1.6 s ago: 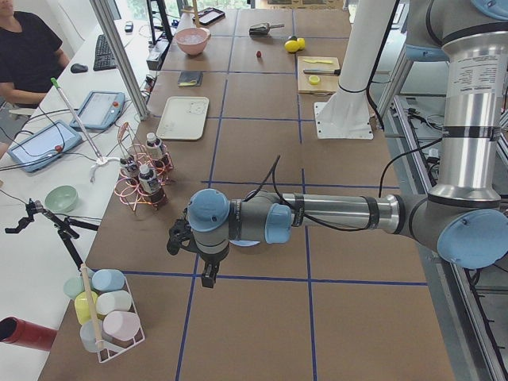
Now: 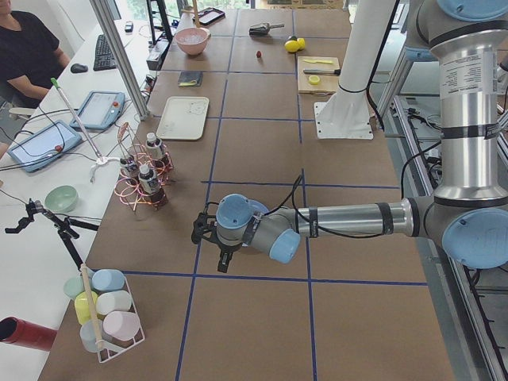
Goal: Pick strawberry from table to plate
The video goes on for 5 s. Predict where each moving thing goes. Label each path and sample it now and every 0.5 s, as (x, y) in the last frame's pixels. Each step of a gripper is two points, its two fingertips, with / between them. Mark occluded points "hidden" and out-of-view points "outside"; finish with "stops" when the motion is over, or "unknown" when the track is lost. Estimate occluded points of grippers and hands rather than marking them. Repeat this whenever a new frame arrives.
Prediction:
blue plate: (247, 223) (247, 223) (247, 223) (247, 223) (247, 223) (247, 223) (244, 217) (234, 197) (225, 177) (220, 154) (232, 120)
robot's left gripper: (223, 266)/(231, 240) (227, 264)/(234, 239) (229, 259)/(238, 236) (231, 257)/(239, 235) (234, 256)/(241, 234) (236, 255)/(242, 237) (238, 250)/(241, 242) (243, 242)/(243, 241) (231, 215)/(231, 214) (217, 170)/(217, 169) (238, 135)/(238, 134)
robot's right gripper: (248, 4)/outside (248, 4)/outside (248, 3)/outside (249, 4)/outside (249, 4)/outside (249, 4)/outside (248, 3)/outside (247, 3)/outside (244, 8)/(242, 3) (241, 21)/(241, 16) (241, 33)/(243, 28)

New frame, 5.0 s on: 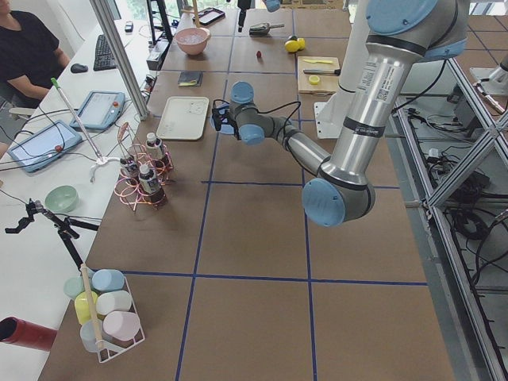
blue plate: (231, 121) (242, 118) (253, 115) (259, 113) (259, 113) (259, 113) (259, 113) (259, 113) (259, 113) hidden hidden
red strawberry: (259, 54) (259, 54) (259, 54) (259, 54) (259, 54) (259, 54) (259, 54) (259, 54) (259, 55) (255, 58) (249, 62)
robot's left gripper: (236, 136)/(236, 135) (256, 125)/(256, 124) (263, 127)/(263, 126) (262, 131)/(260, 123) (254, 125)/(250, 108) (251, 124)/(247, 106) (251, 125)/(246, 108) (250, 126)/(246, 109) (250, 126)/(246, 109) (250, 125)/(246, 108) (243, 128)/(239, 111)
robot's right gripper: (241, 32)/(242, 27) (245, 38)/(247, 34) (249, 42)/(250, 37) (251, 45)/(252, 39) (258, 51)/(258, 44) (261, 57)/(260, 50) (260, 59)/(260, 53) (259, 58)/(259, 53) (259, 57)/(258, 53) (257, 55)/(257, 53) (248, 55)/(248, 53)

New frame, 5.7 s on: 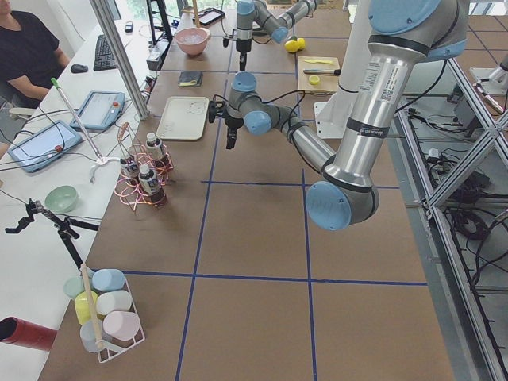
red strawberry: (242, 68) (247, 88) (252, 107) (255, 113) stops
robot's left gripper: (229, 149)/(230, 132) (218, 168)/(223, 152) (214, 177)/(221, 160) (213, 178)/(220, 161) (213, 178)/(220, 161) (210, 183)/(218, 166) (200, 213)/(212, 193) (198, 251)/(212, 227) (204, 257)/(216, 233) (206, 260)/(219, 235) (210, 264)/(222, 239)
robot's right gripper: (243, 77)/(243, 75) (251, 98)/(251, 95) (252, 112)/(252, 108) (254, 116)/(254, 112) (255, 116)/(254, 106) (246, 84)/(246, 73) (240, 48)/(238, 39) (246, 22)/(242, 15) (255, 11)/(253, 6) (256, 8)/(254, 3) (254, 6)/(252, 0)

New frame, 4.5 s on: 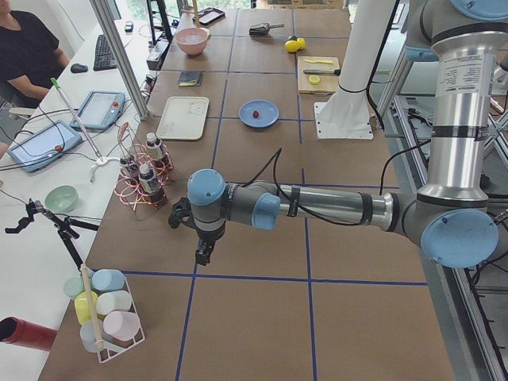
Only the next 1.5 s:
robot's left gripper: (207, 260)/(219, 235) (210, 264)/(222, 239) (210, 270)/(221, 243) (209, 270)/(220, 243)

